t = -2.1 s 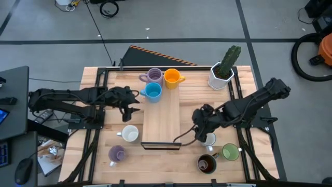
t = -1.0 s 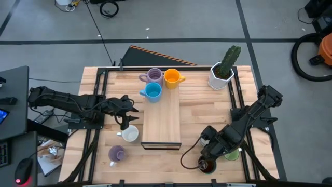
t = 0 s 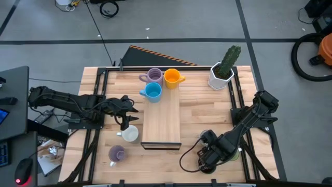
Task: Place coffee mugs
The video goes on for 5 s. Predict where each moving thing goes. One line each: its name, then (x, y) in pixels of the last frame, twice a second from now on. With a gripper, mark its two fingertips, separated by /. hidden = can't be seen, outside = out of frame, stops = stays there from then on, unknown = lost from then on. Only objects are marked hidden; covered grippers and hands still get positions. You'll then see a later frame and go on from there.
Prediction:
white patterned mug with dark rim: (208, 139) (208, 139) (208, 139) (206, 137) hidden hidden hidden hidden hidden (195, 112) (195, 112)
robot's left gripper: (138, 112)/(139, 118) (139, 110)/(139, 116) (142, 106)/(142, 113) (142, 101)/(143, 108) (142, 102)/(142, 109) (142, 103)/(142, 109) (141, 103)/(141, 110) (139, 104)/(140, 111) stops
robot's right gripper: (208, 152)/(216, 147) (205, 149)/(214, 146) (206, 149)/(215, 147) (206, 146)/(215, 143) (204, 142)/(212, 138) (203, 135)/(210, 131) (200, 127)/(206, 122) (198, 123)/(202, 118) (201, 122)/(202, 120) (202, 119)/(203, 117) (203, 120)/(204, 118)

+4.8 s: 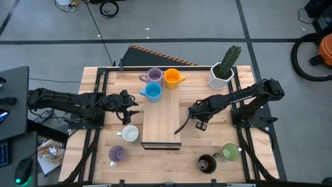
white patterned mug with dark rim: (195, 112) (196, 111) (196, 109) (198, 105) (193, 101) (181, 96) (174, 93) (172, 92) stops
robot's left gripper: (138, 105)/(139, 111) (139, 105)/(140, 112) (140, 115)/(140, 121) stops
robot's right gripper: (202, 119)/(203, 117) (204, 119)/(204, 117) (203, 115)/(204, 113) (204, 111)/(205, 109) (201, 105)/(201, 103) (189, 100)/(190, 98) (182, 96)/(182, 94) (179, 94)/(180, 92) (178, 93)/(179, 91) (178, 94)/(179, 91) (180, 95)/(181, 89)

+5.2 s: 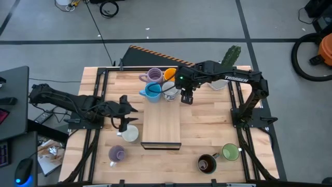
plain white mug: (130, 134) (130, 134) (130, 134) (130, 134) (130, 134) (130, 134) (130, 132) (130, 128) (130, 126) (129, 124) (129, 121)
robot's left gripper: (138, 112)/(138, 118) (128, 116)/(129, 122) (116, 125)/(118, 131) (117, 127)/(118, 133) (119, 131)/(119, 137) (121, 132)/(121, 137) (122, 133)/(122, 134) (122, 128)/(122, 129) (121, 125)/(121, 126) (121, 124)/(121, 126) (119, 121)/(119, 123)
robot's right gripper: (181, 94)/(182, 88) (183, 93)/(184, 84) (186, 103)/(187, 94) (186, 110)/(187, 101) (185, 111)/(187, 102) (185, 111)/(186, 102) (186, 112)/(187, 103) (190, 111)/(191, 102) (191, 114)/(192, 105) stops

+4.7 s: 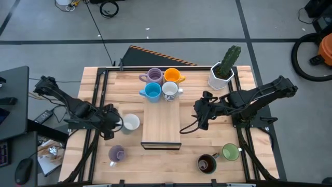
plain white mug: (129, 124) (128, 120) (128, 116) (131, 114) (135, 114) (145, 110) (148, 108) (150, 106) stops
robot's left gripper: (121, 123)/(121, 125) (119, 120)/(119, 121) (119, 116)/(119, 117) (123, 114)/(123, 115) (127, 114)/(127, 115) (137, 111)/(137, 112) (141, 108)/(142, 109) (141, 106)/(142, 109) (141, 105)/(142, 112) (141, 101)/(142, 109) (135, 99)/(137, 109)
robot's right gripper: (192, 116)/(194, 107) (194, 114)/(195, 105) (194, 114)/(196, 105) (193, 111)/(195, 103) stops

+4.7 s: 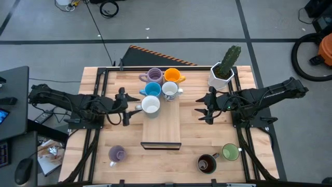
dark brown mug: (207, 164) (207, 164) (207, 164) (207, 164) (207, 164) (207, 164) (207, 164) (207, 164) (205, 161) (202, 155) (200, 142)
robot's left gripper: (140, 100)/(142, 109) (132, 100)/(134, 110) (129, 100)/(131, 109) (130, 103)/(131, 112) (129, 106)/(130, 115) (131, 114)/(131, 123) stops
robot's right gripper: (195, 109)/(196, 102) (195, 112)/(195, 104) (195, 122)/(195, 114) (197, 134)/(197, 126) (200, 149)/(200, 140) (211, 160)/(210, 152) (217, 159)/(215, 152) (218, 162)/(216, 155) (214, 162)/(213, 158) (213, 155)/(212, 153) (210, 144)/(210, 142)

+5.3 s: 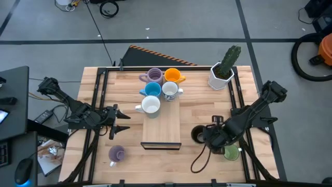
dark brown mug: (200, 134) (196, 116) (183, 111) (172, 106) (170, 106) stops
robot's left gripper: (131, 119)/(130, 127) (131, 118)/(130, 127) (131, 117)/(130, 126) (131, 117)/(130, 125) (131, 117)/(130, 125) (131, 117)/(130, 125) (131, 117)/(130, 125) (131, 117)/(130, 125) (130, 108)/(132, 116) (134, 108)/(137, 116) (138, 109)/(140, 117)
robot's right gripper: (212, 137)/(212, 136) (205, 122)/(205, 121) (193, 115)/(193, 113) (182, 111)/(182, 109) (180, 111)/(180, 109) (179, 111)/(180, 109) (178, 113)/(179, 109) (179, 115)/(180, 109) (181, 115)/(182, 107) (185, 113)/(186, 105) (188, 117)/(189, 108)

